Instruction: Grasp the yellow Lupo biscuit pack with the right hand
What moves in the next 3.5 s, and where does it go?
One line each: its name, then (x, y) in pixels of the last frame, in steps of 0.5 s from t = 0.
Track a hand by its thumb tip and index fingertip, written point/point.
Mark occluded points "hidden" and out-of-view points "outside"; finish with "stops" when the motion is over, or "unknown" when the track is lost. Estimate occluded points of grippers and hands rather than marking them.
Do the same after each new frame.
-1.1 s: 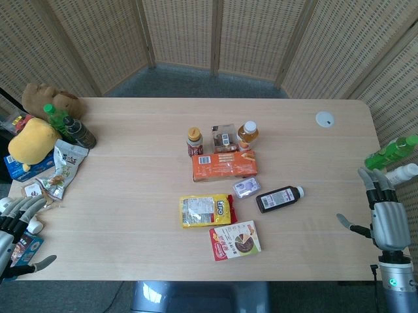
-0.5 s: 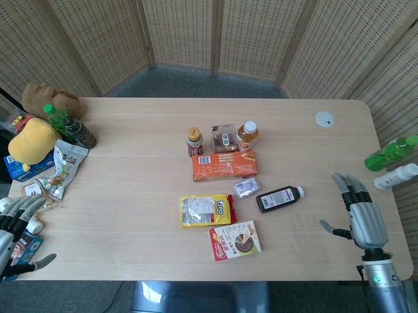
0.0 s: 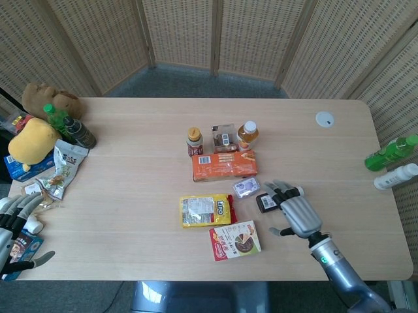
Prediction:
yellow Lupo biscuit pack: (208, 211) (208, 211) (208, 211) (208, 211) (207, 210) (205, 211) (199, 208) (194, 197)
red and white cake box: (235, 241) (235, 241) (235, 241) (235, 241) (235, 241) (235, 244) (236, 250) (236, 250)
right robot hand: (270, 229)/(262, 185) (238, 233)/(228, 190) (214, 231)/(202, 191) (206, 228)/(198, 187) (204, 226)/(198, 186) (200, 225)/(196, 195) (192, 220)/(190, 194) (187, 210)/(185, 183)

